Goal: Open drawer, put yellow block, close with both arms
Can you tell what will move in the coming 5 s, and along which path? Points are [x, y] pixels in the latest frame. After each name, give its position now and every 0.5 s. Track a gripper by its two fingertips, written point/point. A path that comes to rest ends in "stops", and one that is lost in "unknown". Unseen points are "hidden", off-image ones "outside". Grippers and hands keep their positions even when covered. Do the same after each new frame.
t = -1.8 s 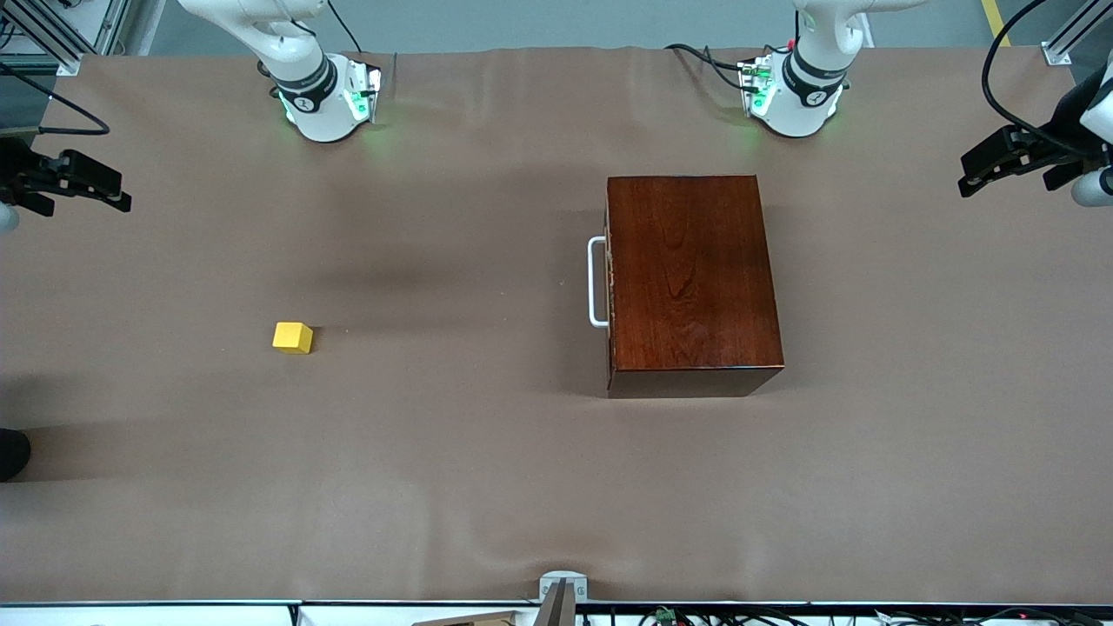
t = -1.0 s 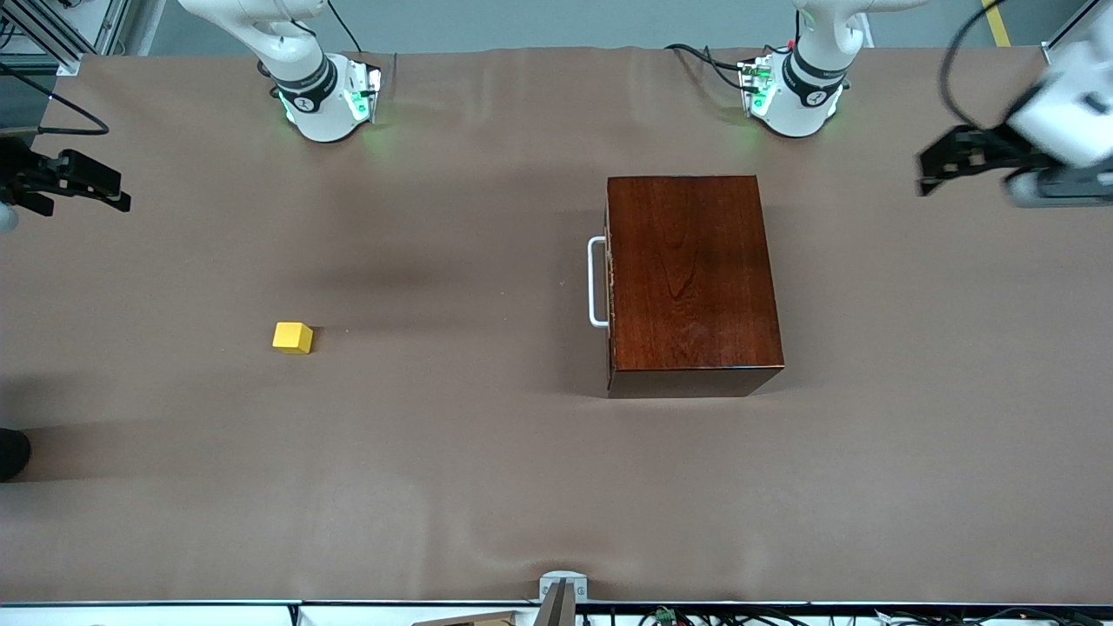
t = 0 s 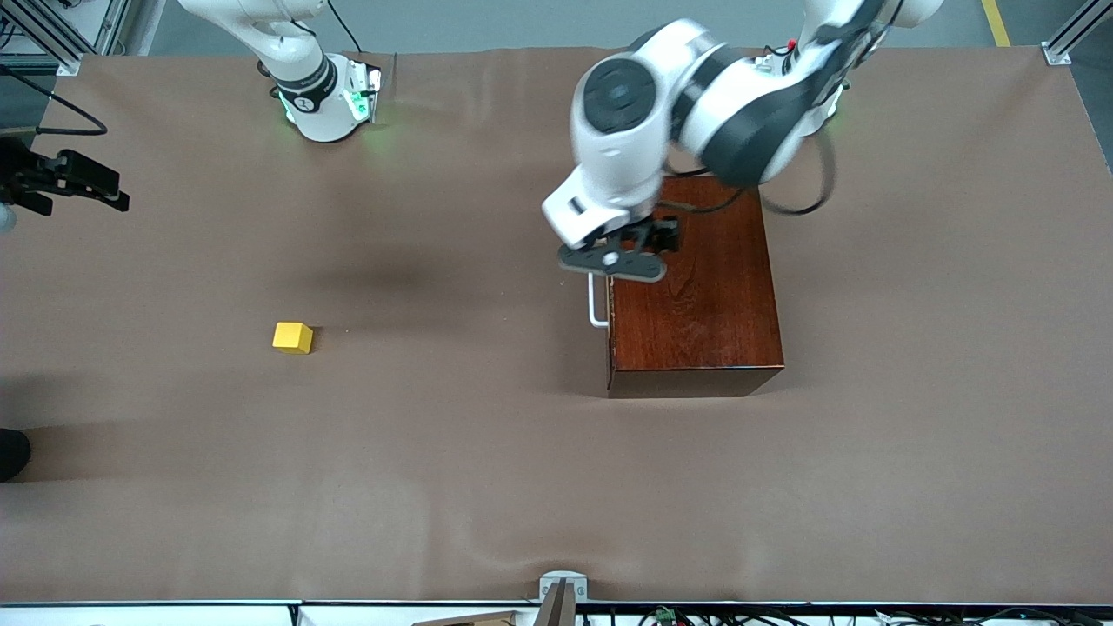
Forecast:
wooden drawer with white handle: [675, 285] [675, 285] [675, 285] [673, 285] [668, 285] [650, 285] [623, 285] [591, 285] [598, 286] stops
robot's left gripper: [594, 244]/[652, 253] [551, 279]/[602, 281] [543, 287]/[591, 283] [549, 291]/[595, 281] [541, 295]/[587, 283] [520, 299]/[566, 285] [503, 300]/[550, 286] [459, 296]/[506, 284] [472, 298]/[519, 284] [492, 294]/[544, 274] [614, 283]/[671, 251]
robot's right gripper: [53, 208]/[124, 204] [53, 208]/[124, 204] [52, 207]/[124, 204] [52, 207]/[124, 204] [52, 207]/[124, 204] [53, 208]/[124, 204] [53, 208]/[124, 204] [53, 208]/[124, 204] [52, 208]/[124, 205] [52, 215]/[124, 211] [69, 251]/[138, 247]

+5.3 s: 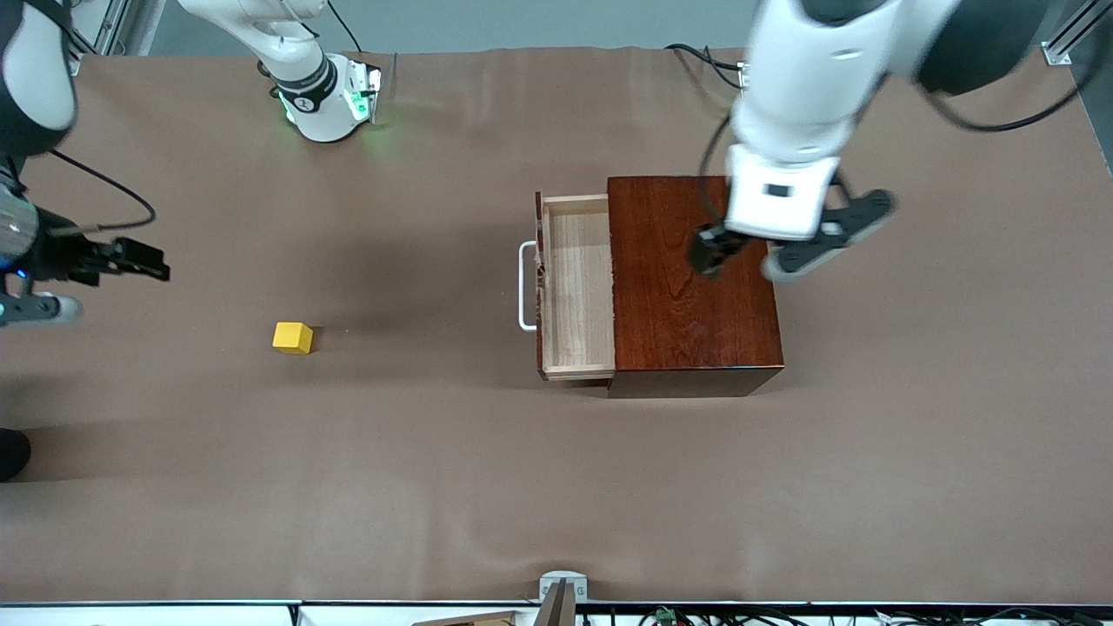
yellow block: [292, 337] [292, 337] [292, 337] [292, 337] [292, 337] [292, 337] [294, 333] [302, 323] [326, 299] [386, 271] [483, 247]
robot's left gripper: [706, 275]/[766, 239] [870, 250]/[943, 222] [969, 223]/[1051, 204] [998, 190]/[1083, 181] [970, 192]/[1054, 186] [954, 193]/[1037, 189] [970, 205]/[1052, 198] [995, 197]/[1078, 188] [992, 196]/[1074, 187] [977, 194]/[1059, 188] [977, 195]/[1059, 188]
robot's right gripper: [99, 278]/[164, 274] [142, 320]/[202, 315] [180, 344]/[233, 342] [216, 340]/[264, 343] [254, 341]/[299, 344] [264, 339]/[307, 342] [274, 340]/[299, 343] [278, 327]/[303, 330] [305, 297]/[333, 305] [360, 267]/[387, 283] [464, 228]/[484, 253]

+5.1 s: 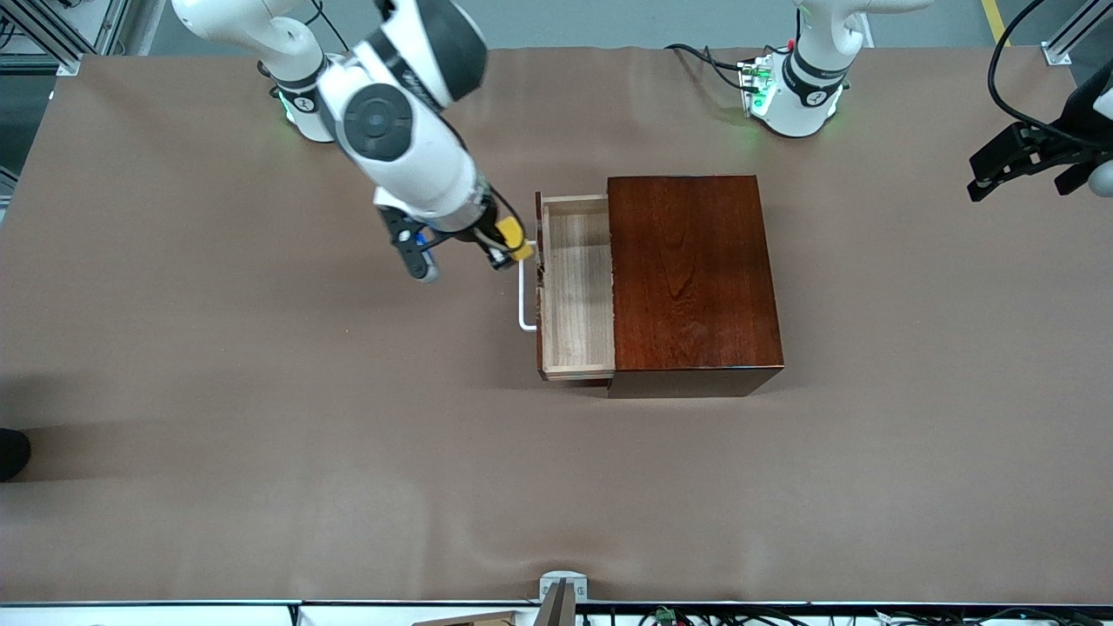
yellow block: [511, 240] [532, 250] [553, 261] [574, 271] stops
robot's left gripper: [975, 195]/[1056, 189] [967, 196]/[1048, 189] [966, 193]/[1046, 187] [966, 193]/[1046, 187] [967, 190]/[1047, 184] [966, 188]/[1047, 183] [856, 212]/[929, 210] [673, 245]/[737, 232] [523, 279]/[573, 254] [459, 314]/[495, 285] [478, 323]/[503, 288]
robot's right gripper: [492, 231]/[508, 258] [524, 247]/[532, 277] [553, 251]/[558, 280] [566, 260]/[571, 288] [565, 261]/[570, 289] [559, 245]/[569, 293] [506, 258]/[517, 314] [382, 263]/[412, 316] [256, 255]/[299, 299] [143, 235]/[197, 266] [98, 224]/[163, 238]

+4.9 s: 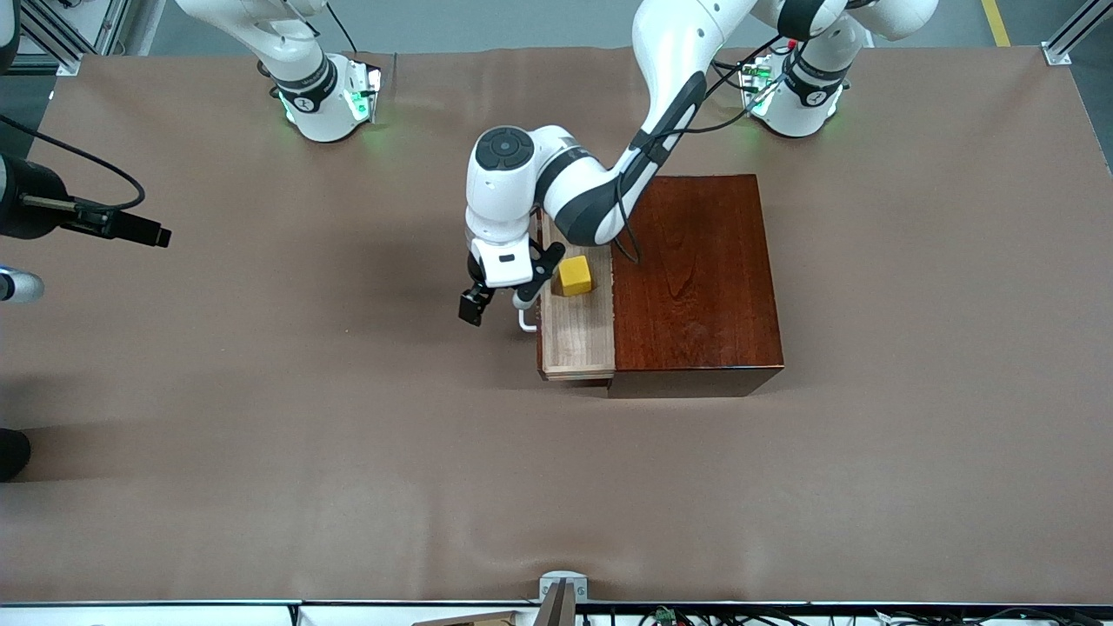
wooden drawer with white handle: [605, 287] [613, 287] [654, 285] [666, 285] [671, 285] stops
robot's left gripper: [473, 322]/[500, 287] [493, 322]/[515, 284] [538, 324]/[559, 282] [562, 335]/[582, 291] [558, 334]/[584, 290] [670, 320]/[706, 270] [893, 293]/[955, 257] [967, 248]/[1041, 229] [1014, 173]/[1093, 166] [1010, 167]/[1092, 161] [1003, 157]/[1085, 153]
robot's right gripper: [100, 221]/[166, 238] [70, 229]/[135, 227] [91, 211]/[158, 207] [99, 217]/[168, 212] [91, 220]/[161, 215] stops

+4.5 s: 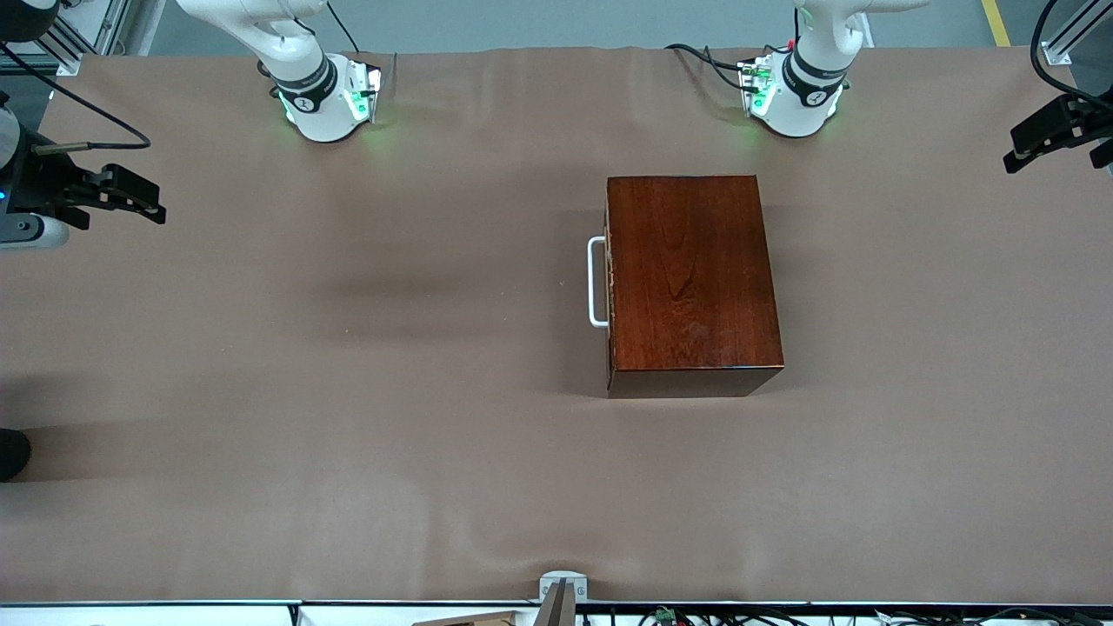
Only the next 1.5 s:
robot's left gripper: [1010, 167]/[1092, 161] [1003, 157]/[1085, 153] [1018, 152]/[1106, 144] [1020, 150]/[1108, 142]

